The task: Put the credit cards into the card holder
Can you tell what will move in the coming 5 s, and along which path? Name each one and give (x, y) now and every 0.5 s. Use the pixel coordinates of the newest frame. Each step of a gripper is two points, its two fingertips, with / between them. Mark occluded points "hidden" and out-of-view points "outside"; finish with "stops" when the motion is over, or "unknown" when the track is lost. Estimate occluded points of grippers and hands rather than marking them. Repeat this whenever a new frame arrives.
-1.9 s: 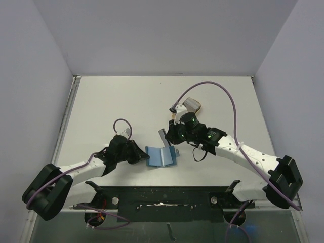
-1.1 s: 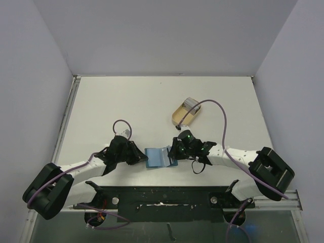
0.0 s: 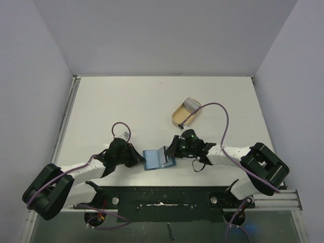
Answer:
grey card with black stripe: (163, 155) (163, 155) (163, 156) (162, 156) (162, 157) (161, 158) (160, 158) (160, 158) (160, 159) (158, 159) (156, 160)
robot's right gripper: (165, 154)/(165, 154) (164, 153)/(164, 153) (165, 153)/(165, 153) (165, 155)/(165, 155) (163, 155)/(163, 155) (164, 159)/(166, 159) (164, 159)/(165, 159) (164, 157)/(164, 157) (160, 156)/(166, 157) (156, 158)/(162, 158) (153, 158)/(159, 158)

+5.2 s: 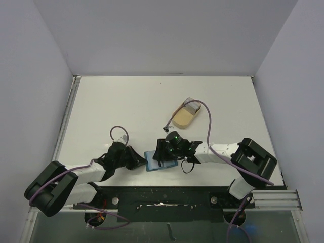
silver printed card: hidden hidden hidden hidden hidden hidden hidden (185, 109) (168, 131) (161, 137) (159, 138)
robot's left gripper: (147, 161)/(147, 161) (147, 162)/(147, 162) (148, 163)/(148, 163) (148, 163)/(148, 163) (148, 163)/(148, 163) (148, 162)/(148, 162) (145, 164)/(147, 163) (147, 155)/(150, 153) (152, 148)/(156, 144) (152, 137)/(154, 134) (153, 135)/(153, 135)
robot's right gripper: (154, 158)/(160, 158) (160, 130)/(168, 128) (186, 106)/(194, 102) (189, 107)/(195, 103) (192, 105)/(195, 103) (193, 103)/(194, 103) (191, 103)/(191, 103) (186, 111)/(186, 111) (171, 131)/(171, 131) (163, 139)/(163, 139) (161, 138)/(161, 138)

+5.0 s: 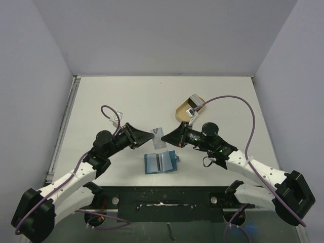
silver printed card: (158, 138) (158, 143) (155, 151) (156, 157) (157, 161) (159, 162) (160, 162) (159, 162) (159, 162) (161, 162) (163, 162)
robot's left gripper: (153, 136)/(153, 134) (151, 138)/(151, 138) (149, 146)/(149, 146) (151, 153)/(151, 153) (154, 156)/(154, 156) (155, 159)/(155, 159) (156, 159)/(156, 159) (155, 158)/(155, 158) (156, 158)/(156, 158) (157, 158)/(157, 158) (159, 158)/(161, 157)
robot's right gripper: (161, 138)/(161, 138) (163, 142)/(166, 142) (168, 150)/(173, 150) (169, 156)/(172, 156) (172, 158)/(172, 157) (173, 160)/(173, 160) stops

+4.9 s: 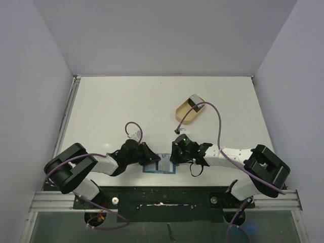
robot's left gripper: (160, 158)/(160, 158) (158, 158)/(160, 156) (161, 160)/(162, 159) (162, 159)/(165, 158) (150, 151)/(154, 149) (143, 157)/(148, 155) (144, 158)/(148, 156) (146, 159)/(150, 156) (147, 158)/(150, 155) (155, 157)/(158, 154) (150, 153)/(153, 151)
robot's right gripper: (171, 160)/(173, 160) (174, 159)/(177, 159) (172, 161)/(173, 160) (172, 160)/(173, 160) (169, 153)/(173, 152) (157, 155)/(160, 155) (157, 160)/(157, 160) (156, 160)/(156, 160) (156, 160)/(158, 160) (167, 156)/(172, 156) (161, 156)/(164, 156)

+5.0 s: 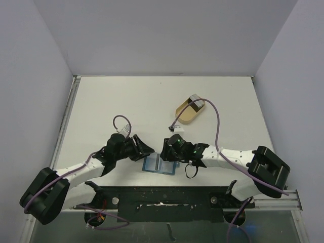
robot's left gripper: (151, 153)/(154, 151) (147, 156)/(151, 153) (149, 158)/(153, 155) (153, 158)/(157, 156) (160, 161)/(164, 158) (163, 159)/(167, 158) (142, 153)/(147, 151) (137, 159)/(143, 156) (138, 163)/(144, 160) (140, 163)/(145, 160) (140, 165)/(145, 161)
robot's right gripper: (161, 156)/(165, 155) (159, 161)/(161, 161) (160, 161)/(160, 161) (160, 160)/(162, 160) (172, 152)/(176, 152) (186, 126)/(192, 127) (189, 112)/(196, 111) (188, 102)/(195, 100) (188, 101)/(196, 97) (192, 104)/(198, 101) (198, 103)/(201, 101)

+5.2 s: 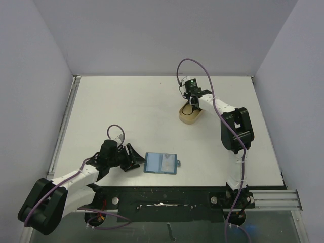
black card: hidden hidden hidden hidden hidden (167, 146) (167, 150) (167, 156) (167, 161) stops
robot's left gripper: (140, 165)/(145, 161) (141, 165)/(146, 161) (141, 165)/(146, 161) (142, 166)/(146, 163) (148, 165)/(152, 162) (146, 161)/(149, 158) (145, 165)/(147, 164) (147, 167)/(148, 166) stops
robot's right gripper: (198, 102)/(200, 101) (198, 101)/(199, 100) (196, 100)/(196, 100) (193, 100)/(193, 100) (183, 123)/(183, 123) (172, 144)/(172, 144) (169, 156)/(169, 156) (167, 161)/(168, 161) (168, 163)/(170, 163) (169, 163)/(171, 163) (166, 162)/(169, 162)

